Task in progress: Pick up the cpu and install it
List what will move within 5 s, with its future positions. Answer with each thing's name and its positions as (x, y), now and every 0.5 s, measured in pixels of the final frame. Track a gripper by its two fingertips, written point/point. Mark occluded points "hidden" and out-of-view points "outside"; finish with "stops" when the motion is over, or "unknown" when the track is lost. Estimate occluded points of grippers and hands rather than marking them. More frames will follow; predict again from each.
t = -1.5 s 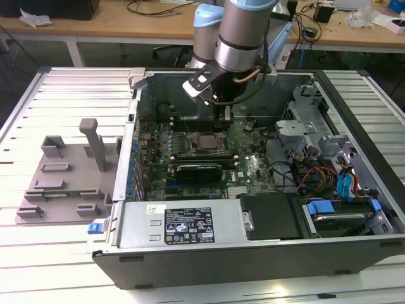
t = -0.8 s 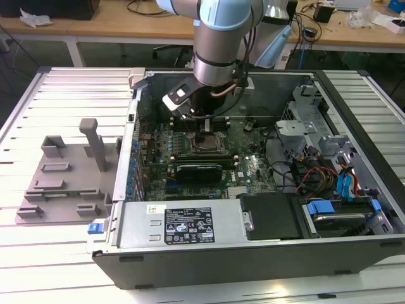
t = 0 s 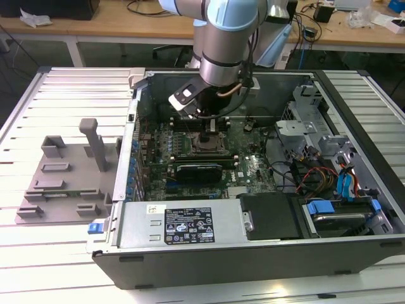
gripper: (204, 142)/(203, 142) (205, 136)/(205, 136) (207, 126)/(207, 126) (207, 125)/(207, 125) (207, 125)/(207, 125) (207, 126)/(207, 125) stops

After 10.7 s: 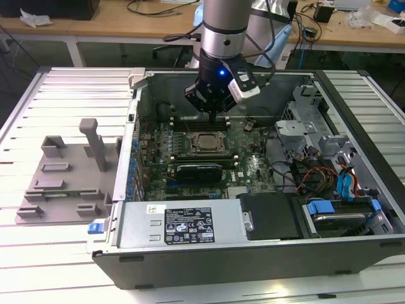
metal CPU socket lever: (185, 123) (185, 123) (185, 123) (185, 123) (186, 123) (186, 123) (188, 123) (192, 123) (200, 125) (204, 126) (204, 126)
gripper: (210, 124)/(210, 124) (201, 125)/(201, 125) (193, 124)/(193, 124) (183, 123)/(183, 123) (176, 122)/(176, 122) (176, 119)/(176, 119) (181, 119)/(181, 119) (189, 119)/(188, 119) (193, 119)/(192, 119) (192, 119)/(192, 119) (192, 122)/(192, 122)

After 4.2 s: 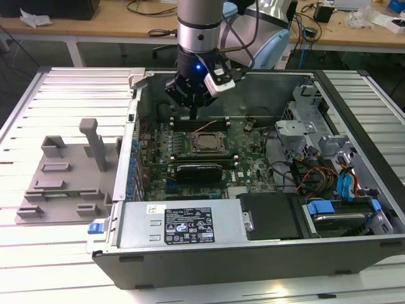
gripper: (193, 119)/(192, 119) (192, 120)/(192, 120) (193, 124)/(192, 124) (193, 126)/(193, 126) (194, 127)/(194, 127) (195, 128)/(194, 128) (195, 129)/(195, 129) (197, 129)/(197, 129) (201, 130)/(201, 130) (205, 132)/(205, 132) (208, 132)/(208, 132)

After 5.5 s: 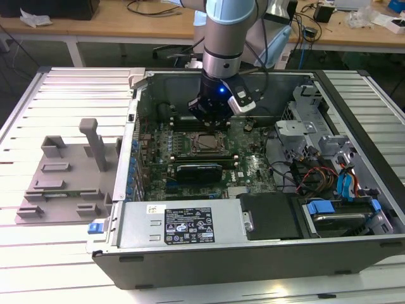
gripper: (211, 132)/(210, 132) (211, 133)/(211, 133) (211, 133)/(211, 133) (212, 132)/(211, 132) (212, 132)/(211, 132) (212, 134)/(211, 134) (212, 134)/(212, 134) (212, 132)/(212, 132) (206, 132)/(206, 132) stops

